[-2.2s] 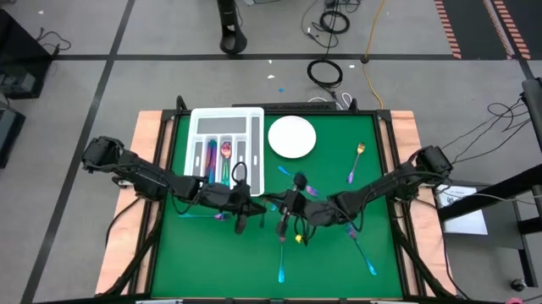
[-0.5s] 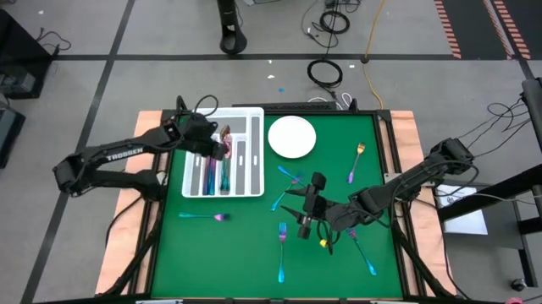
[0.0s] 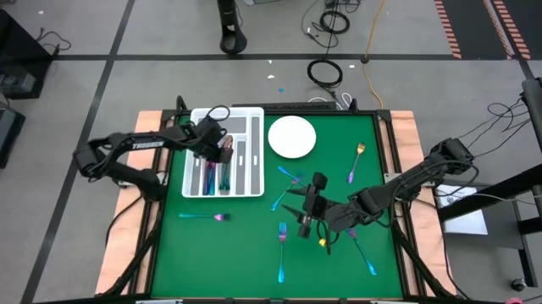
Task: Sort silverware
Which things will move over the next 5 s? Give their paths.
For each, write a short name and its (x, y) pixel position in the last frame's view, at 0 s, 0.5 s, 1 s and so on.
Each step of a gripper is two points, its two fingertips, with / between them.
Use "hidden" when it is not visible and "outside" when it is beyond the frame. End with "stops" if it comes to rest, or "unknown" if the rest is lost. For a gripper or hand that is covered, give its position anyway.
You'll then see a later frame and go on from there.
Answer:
robot's left gripper: (227, 162)/(227, 162) (225, 162)/(227, 163) (220, 167)/(223, 167) (225, 157)/(227, 158) (223, 183)/(223, 186) (218, 211)/(217, 215) (215, 223)/(214, 227) (210, 215)/(209, 219) stops
robot's right gripper: (282, 204)/(286, 191) (283, 202)/(288, 189) (283, 202)/(288, 189) (284, 202)/(289, 190) (302, 204)/(306, 191) (304, 209)/(307, 196) stops

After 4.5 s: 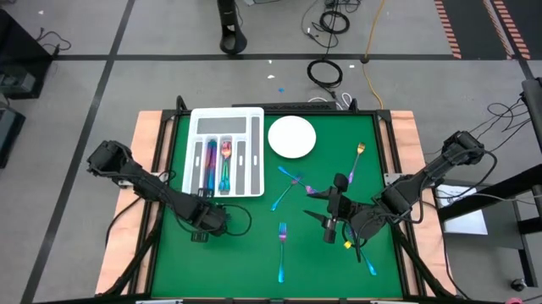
iridescent fork: (204, 216) (204, 216) (204, 216) (210, 212) (221, 206) (231, 199) (216, 168) (201, 154) (195, 156) (195, 162) (195, 164)
robot's left gripper: (209, 213)/(209, 217) (208, 213)/(207, 217) (210, 216)/(209, 220) (210, 218)/(210, 218) (221, 219)/(221, 220) (236, 194)/(236, 195) (228, 163)/(228, 164) (198, 150)/(199, 150) (196, 153)/(196, 154) (193, 161)/(194, 161) (196, 160)/(197, 160)

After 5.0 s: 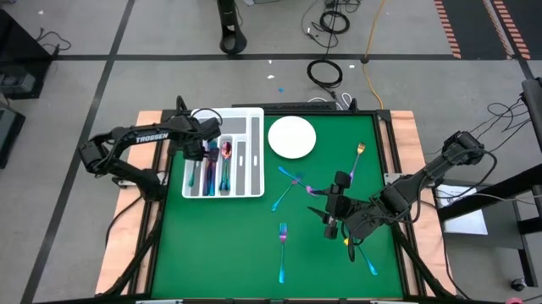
robot's left gripper: (196, 160)/(197, 160) (193, 160)/(200, 161) (196, 157)/(203, 160) (234, 178)/(240, 181) (265, 207)/(268, 213) (283, 208)/(285, 215) (289, 183)/(293, 190) (287, 182)/(290, 189) (289, 182)/(292, 189) (286, 184)/(289, 190) (286, 188)/(286, 188)
robot's right gripper: (308, 206)/(311, 193) (308, 206)/(311, 193) (308, 206)/(311, 193) (308, 206)/(312, 193) (308, 206)/(312, 193) (324, 200)/(328, 187) (340, 198)/(345, 187) (346, 198)/(351, 187) stops

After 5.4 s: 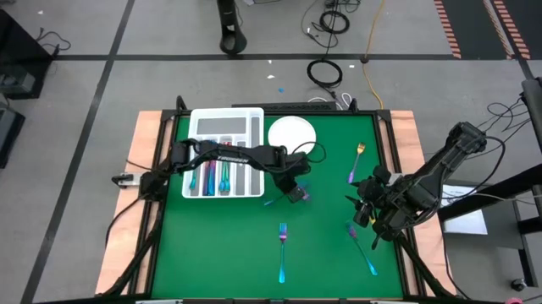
iridescent fork: (286, 193) (279, 196) (272, 199) (262, 194) (239, 157) (220, 145) (204, 150) (195, 157) (193, 163) stops
robot's left gripper: (291, 191)/(291, 191) (277, 194)/(277, 194) (266, 202)/(266, 202) (267, 198)/(267, 198) (246, 151)/(246, 152) (220, 122)/(221, 122) (203, 138)/(203, 138) (194, 158)/(194, 158) (193, 161)/(193, 161) (191, 160)/(195, 161) (194, 154)/(200, 156)

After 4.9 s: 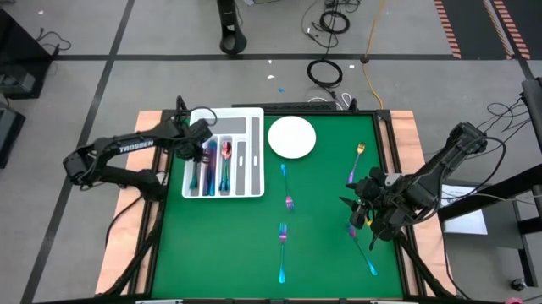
iridescent fork: (362, 249) (362, 249) (362, 249) (362, 249) (362, 249) (362, 249) (362, 249) (362, 249) hidden (346, 236) (333, 224)
robot's left gripper: (192, 157)/(198, 159) (208, 146)/(214, 149) (252, 160)/(255, 166) (276, 177)/(278, 184) (301, 202)/(301, 209) (296, 237)/(293, 245) (295, 237)/(293, 246) (295, 237)/(293, 246) (295, 237)/(293, 246) (283, 209)/(283, 218) (283, 194)/(285, 201)
robot's right gripper: (340, 197)/(345, 186) (340, 197)/(345, 186) (339, 197)/(344, 186) (339, 197)/(344, 186) (340, 205)/(346, 195) (359, 248)/(365, 239) (360, 248)/(367, 239) (360, 248)/(362, 244) (360, 245)/(361, 245) (348, 236)/(348, 236) (328, 215)/(328, 215)

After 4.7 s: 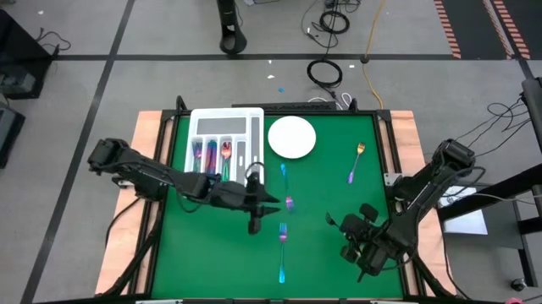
iridescent fork: (346, 236) (324, 216) (310, 206) (304, 202) (300, 201) (295, 199) (288, 195) (277, 188) (239, 168) (207, 155) (196, 151)
robot's left gripper: (280, 201)/(281, 209) (288, 195)/(290, 202) (293, 193)/(295, 199) (295, 191)/(297, 198) (294, 188)/(297, 195) (293, 185)/(296, 192) (294, 187)/(294, 188) (284, 182)/(285, 182) (249, 171)/(249, 171) (209, 154)/(209, 154) (198, 152)/(198, 152)
robot's right gripper: (341, 229)/(341, 229) (319, 208)/(319, 208) (304, 199)/(304, 199) (300, 195)/(300, 195) (295, 194)/(295, 194) (291, 193)/(291, 193) (289, 190)/(290, 189) (291, 194)/(292, 190) (296, 200)/(297, 196) stops

